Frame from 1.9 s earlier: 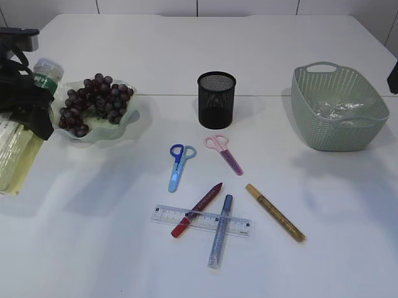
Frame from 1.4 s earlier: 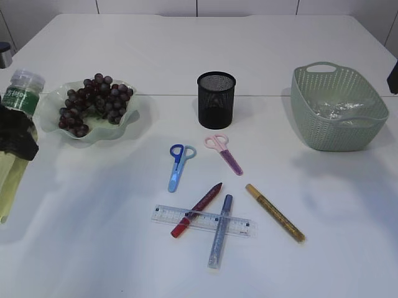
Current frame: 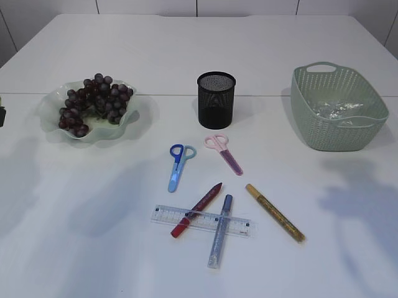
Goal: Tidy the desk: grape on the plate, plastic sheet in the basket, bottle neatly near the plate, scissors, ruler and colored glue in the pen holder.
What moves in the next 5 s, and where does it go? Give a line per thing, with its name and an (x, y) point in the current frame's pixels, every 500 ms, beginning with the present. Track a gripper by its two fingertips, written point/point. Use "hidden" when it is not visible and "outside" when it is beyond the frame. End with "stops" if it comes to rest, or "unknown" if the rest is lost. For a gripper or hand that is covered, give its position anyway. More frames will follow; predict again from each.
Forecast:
bottle of yellow tea: (0, 109) hidden hidden hidden (7, 115) (21, 112) (35, 116) (45, 121) (56, 125) (57, 128) (52, 131)
robot's left gripper: outside outside outside outside outside/(7, 99) (21, 97)/(49, 103) (36, 106)/(63, 111) (44, 111)/(70, 115) (57, 118)/(81, 122) (58, 117)/(83, 121) (49, 122)/(77, 126)

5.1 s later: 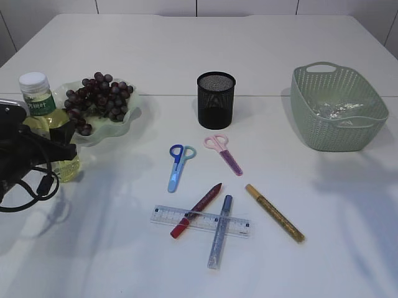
robot's left gripper: (49, 123)/(76, 126) (48, 123)/(76, 126) (49, 122)/(81, 127) (41, 112)/(75, 117) (30, 92)/(65, 97) (10, 63)/(48, 67) outside/(13, 53) outside outside outside outside

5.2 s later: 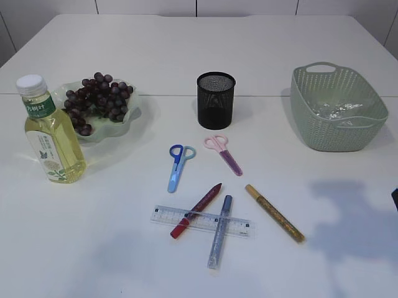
robot's right gripper: outside (374, 190)/outside (316, 175)/(350, 173) (267, 138)/(298, 134) (221, 137)/(249, 131) (216, 148)/(241, 142) (220, 153)/(245, 145) (220, 157)/(244, 150) (217, 162)/(241, 154) (215, 161)/(239, 153) (214, 159)/(238, 152)

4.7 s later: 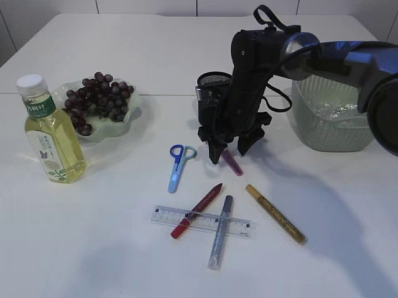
robot's right gripper: (215, 159)/(238, 152) (214, 159)/(238, 152) (216, 162)/(240, 154) (216, 162)/(239, 154) (217, 164)/(240, 157) (217, 164)/(241, 157) (223, 164)/(237, 159) (227, 161)/(232, 159) (224, 162)/(229, 160) (219, 159)/(224, 158) (225, 163)/(230, 161)

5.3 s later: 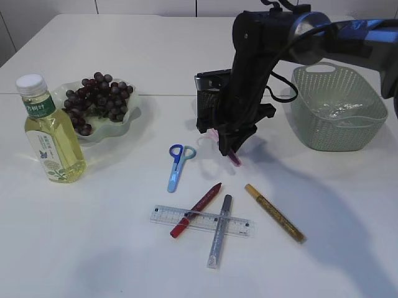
pink scissors: (223, 143) (229, 138) (230, 115) (222, 80) (212, 50) (205, 33) (206, 46) (211, 50) (210, 57) (210, 59) (211, 62)
robot's right gripper: (224, 151)/(230, 149) (233, 150)/(239, 148) (236, 134)/(242, 132) (224, 88)/(230, 86) (214, 48)/(220, 46) (204, 48)/(210, 46) (209, 60)/(215, 58) (210, 62)/(216, 61) (210, 70)/(216, 68) stops

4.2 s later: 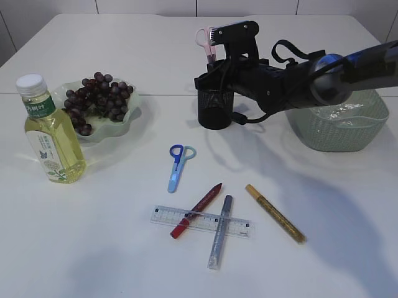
pink scissors: (210, 58) (211, 61) (211, 64) (211, 67) (212, 70) (212, 73) (212, 76) (212, 80) (213, 83) (213, 86) (213, 89)
robot's left gripper: outside outside outside outside outside outside outside outside/(12, 82) (77, 51)/(99, 57) (122, 65)/(143, 69) (143, 101)/(164, 101)
robot's right gripper: (210, 70)/(216, 68) (208, 70)/(218, 67) (208, 63)/(219, 60) (214, 41)/(227, 38) (219, 51)/(233, 49) (227, 84)/(241, 83) (227, 84)/(242, 84) (255, 74)/(270, 76) (293, 69)/(308, 71) (321, 111)/(337, 110) (351, 117)/(369, 116)

